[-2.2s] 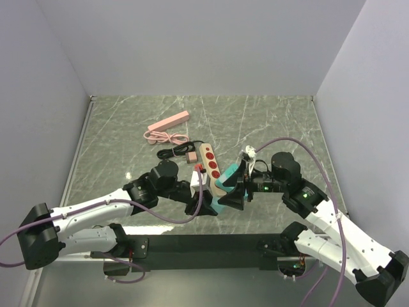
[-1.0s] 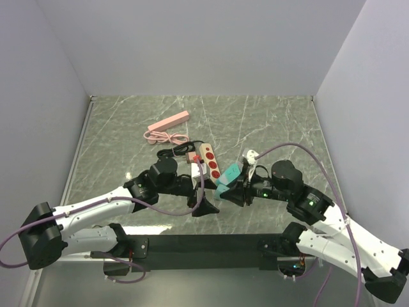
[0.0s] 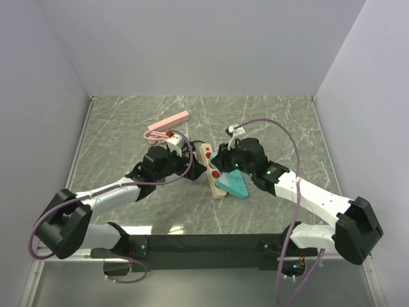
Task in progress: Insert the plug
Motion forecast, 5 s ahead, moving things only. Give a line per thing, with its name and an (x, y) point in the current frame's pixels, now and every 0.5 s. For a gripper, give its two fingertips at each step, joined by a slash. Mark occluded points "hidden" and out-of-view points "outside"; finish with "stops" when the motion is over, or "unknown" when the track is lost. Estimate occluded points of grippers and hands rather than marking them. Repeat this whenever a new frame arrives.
small teal cube plug: (215, 159) (209, 153) (212, 155) (215, 159) (214, 160) (212, 160) hidden hidden hidden hidden hidden
robot's left gripper: (191, 160)/(206, 167) (187, 151)/(203, 157) (185, 150)/(201, 155) (187, 151)/(202, 156) (187, 151)/(203, 156) (188, 152)/(203, 157) (188, 152)/(204, 158) (188, 154)/(203, 159) stops
robot's right gripper: (212, 160)/(218, 158) (207, 152)/(212, 151) (210, 153)/(215, 152) (214, 158)/(219, 157) (212, 158)/(217, 157) (209, 160)/(214, 159) (208, 161)/(214, 160) (206, 162)/(212, 161) (205, 164)/(211, 163) stops

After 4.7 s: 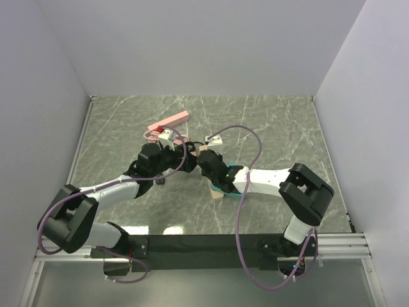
small pink cube plug: (191, 157) (191, 157) (191, 157) (191, 157) (191, 157) (191, 157) hidden hidden hidden hidden (200, 158)
teal triangular socket adapter: (229, 181) (229, 181) (229, 181) (230, 182) (235, 186) stops
robot's left gripper: (185, 154)/(200, 159) (184, 154)/(199, 159) (182, 154)/(197, 159) (182, 153)/(197, 158) (179, 151)/(195, 156) (166, 153)/(183, 154) (153, 155)/(170, 153) (153, 156)/(169, 154) (153, 157)/(170, 154) (157, 157)/(173, 156) (169, 160)/(182, 162)
robot's right gripper: (204, 165)/(211, 164) (205, 166)/(211, 166) (206, 167)/(212, 167) (205, 166)/(211, 165) (204, 174)/(223, 169) (195, 155)/(214, 150) (180, 164)/(196, 157) (184, 163)/(198, 159) (186, 161)/(197, 158) (193, 164)/(202, 160) (198, 163)/(206, 157)

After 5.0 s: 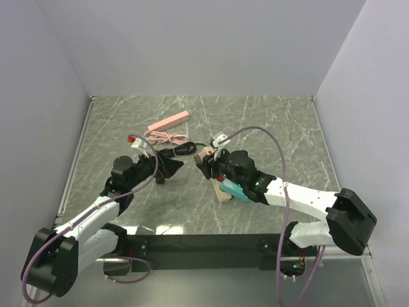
small pink cube plug: (200, 158) (197, 166) (199, 167) (200, 168) (201, 169) (196, 171) (199, 179) (200, 182) (201, 185) (202, 181) (206, 167)
robot's left gripper: (170, 160)/(183, 162) (183, 161)/(195, 167) (186, 164)/(195, 168) (196, 168)/(197, 169) (195, 165)/(197, 167) (191, 169)/(193, 172) (195, 177)/(196, 181) (198, 179)/(198, 183) (198, 181)/(198, 185) (199, 183)/(198, 187) (193, 167)/(199, 180)
robot's right gripper: (197, 164)/(206, 157) (191, 174)/(199, 166) (193, 175)/(201, 167) (195, 176)/(202, 167) (200, 181)/(214, 165) (208, 172)/(219, 159) (202, 178)/(206, 168) (202, 183)/(203, 175) (202, 183)/(202, 179) (200, 188)/(200, 184) (203, 176)/(204, 172)

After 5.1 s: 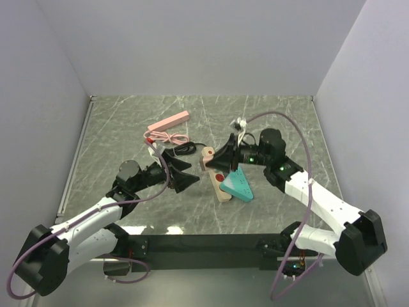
small pink cube plug: (206, 163) (205, 142) (208, 140) (216, 151) (213, 153) (213, 154) stops
robot's left gripper: (190, 165)/(198, 177) (176, 159)/(188, 166) (158, 155)/(174, 154) (159, 157)/(175, 156) (160, 156)/(176, 156) (161, 157)/(176, 157) stops
robot's right gripper: (206, 163)/(207, 159) (206, 142)/(210, 141) (207, 138)/(212, 137) (215, 153)/(220, 152) (210, 153)/(214, 151) (210, 155)/(215, 154) (212, 155)/(217, 153) stops

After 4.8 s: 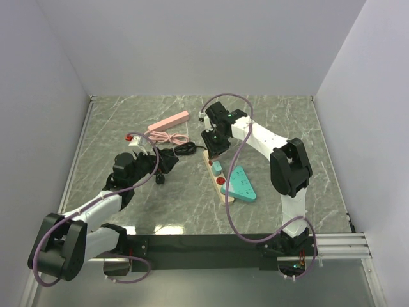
robot's left gripper: (163, 158)/(177, 158) (165, 157)/(179, 157) (186, 148)/(199, 149) (195, 153)/(208, 154) (198, 154)/(208, 155) (199, 155)/(208, 156) (198, 156)/(208, 156) (188, 157)/(200, 156) (182, 157)/(194, 156) (179, 158)/(191, 157) (178, 158)/(190, 157)

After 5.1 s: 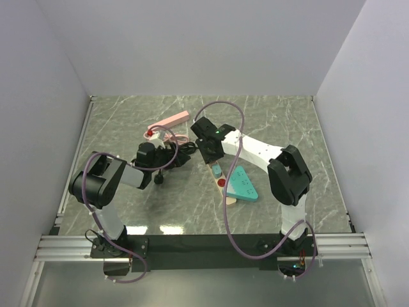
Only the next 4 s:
robot's left gripper: (178, 158)/(189, 157) (177, 159)/(189, 157) (177, 159)/(188, 157) (176, 159)/(188, 158) (172, 155)/(186, 153) (158, 138)/(175, 136) (141, 134)/(160, 130) (135, 135)/(155, 131) unknown
robot's right gripper: (210, 163)/(215, 161) (210, 164)/(215, 162) (210, 165)/(216, 163) (210, 163)/(215, 161) (208, 164)/(222, 158) (235, 143)/(252, 142) (257, 134)/(275, 134) (259, 135)/(277, 135) unknown

